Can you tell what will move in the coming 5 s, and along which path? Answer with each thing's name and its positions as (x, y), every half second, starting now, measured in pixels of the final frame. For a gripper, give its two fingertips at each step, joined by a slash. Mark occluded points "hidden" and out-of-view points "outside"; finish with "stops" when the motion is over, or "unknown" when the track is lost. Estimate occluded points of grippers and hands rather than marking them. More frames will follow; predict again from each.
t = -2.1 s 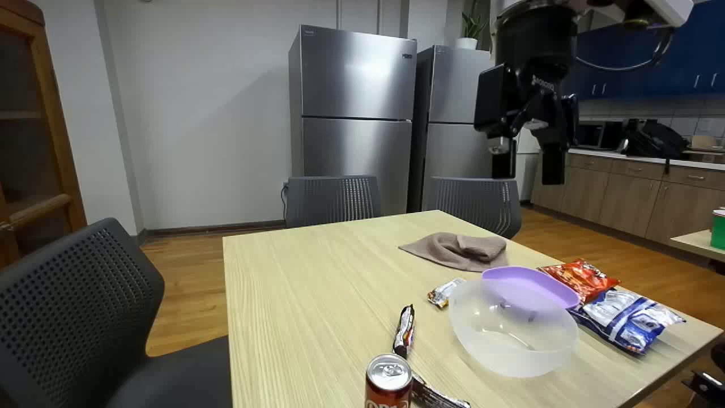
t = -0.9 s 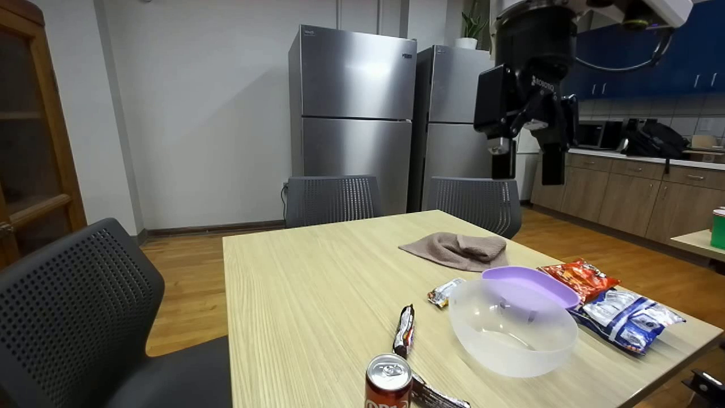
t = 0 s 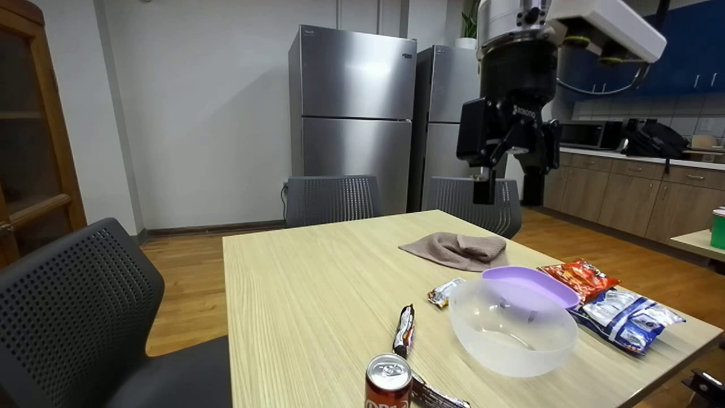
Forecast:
gripper: (529, 204)/(488, 204) (501, 238)/(459, 244) (493, 260)/(452, 270) (493, 260)/(452, 270) (493, 260)/(452, 270) (494, 262)/(454, 274) (487, 281)/(451, 301) (482, 311)/(448, 338) (473, 329)/(441, 361) (463, 343)/(430, 378) (465, 355)/(432, 389)

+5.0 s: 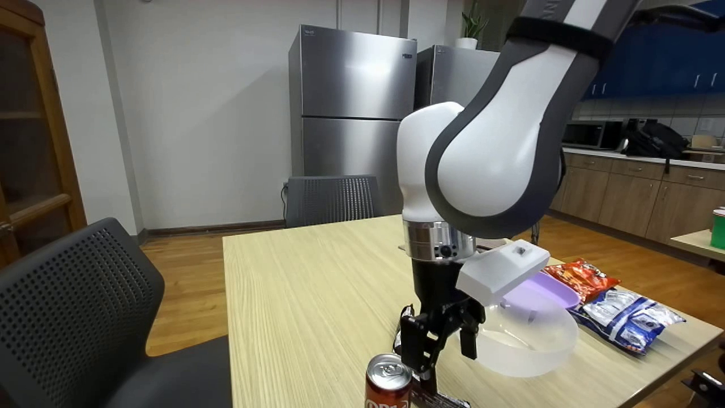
gripper: (465, 355)/(432, 389) (469, 363)/(436, 399) (466, 362)/(433, 398) (463, 349)/(438, 389) (462, 355)/(448, 403) (467, 367)/outside (467, 367)/outside (462, 372)/outside (454, 381)/outside (449, 387)/outside (449, 387)/outside

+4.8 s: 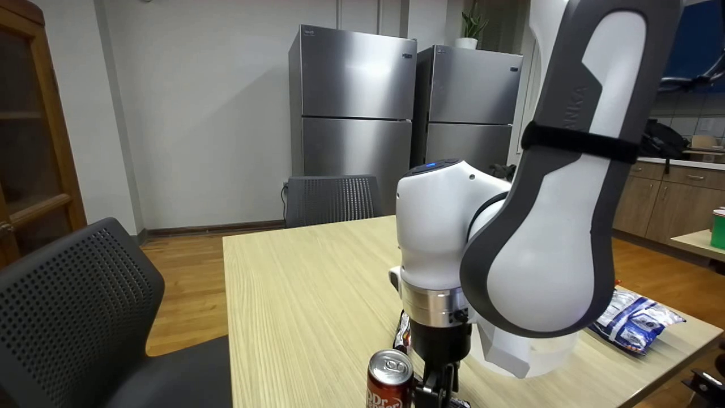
dark brown chocolate bar: (437, 396) (437, 396) (438, 396) (439, 397) (444, 396) (450, 368) (457, 333) (463, 298) (484, 279) (509, 264) (520, 263)
gripper: (448, 389)/outside (451, 384)/outside (449, 392)/outside (444, 402)/outside (452, 401)/outside (462, 376)/(459, 386) (459, 331)/(454, 339) (470, 304)/(464, 309) (494, 286)/(488, 289) (520, 269)/(516, 271) (532, 275)/(528, 277)

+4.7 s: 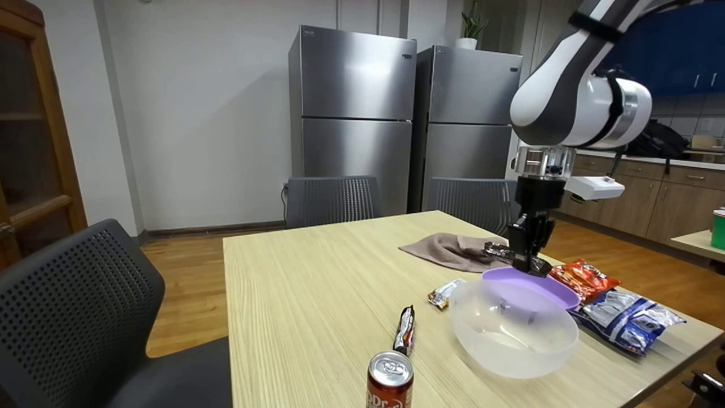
dark brown chocolate bar: (518, 258) (522, 265) (525, 272) (530, 278) (537, 280) (541, 287) stops
gripper: (526, 268)/(522, 270) (532, 278)/(528, 280) (534, 286)/(529, 287) (539, 287)/(534, 289) (547, 288)/(542, 289) (550, 289)/(539, 291) (547, 273)/(524, 279) (523, 258)/(502, 266) (523, 258)/(502, 267) (519, 263)/(494, 270) (497, 265)/(464, 269)

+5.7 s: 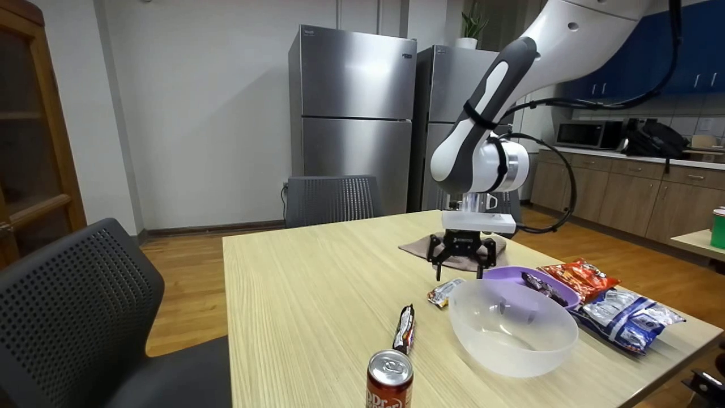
small silver snack packet: (447, 292) (448, 293) (452, 294) (454, 285) (458, 273) (482, 269) (512, 273) (526, 280) (526, 283) stops
gripper: (477, 282)/(440, 281) (474, 292)/(437, 288) (465, 296)/(444, 294) (462, 294)/(445, 292) (464, 273)/(447, 271) (489, 270)/(473, 269) (517, 273)/(501, 273) (533, 282)/(517, 282) (540, 282)/(513, 283) (535, 264)/(500, 266) (513, 247)/(480, 251)

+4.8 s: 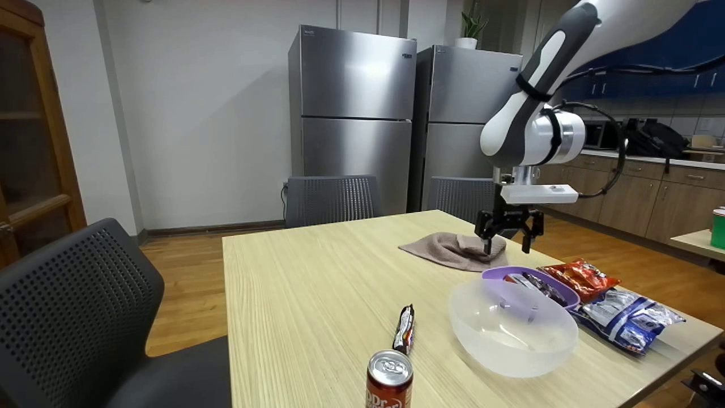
gripper: (524, 252)/(490, 254) (492, 246)/(459, 250) (462, 251)/(427, 255) (437, 260)/(398, 263) (430, 263)/(389, 266) (430, 266)/(389, 269) (415, 278)/(373, 283) (406, 296)/(364, 300) (407, 307)/(363, 312) (413, 313)/(369, 318) (421, 320)/(377, 325)

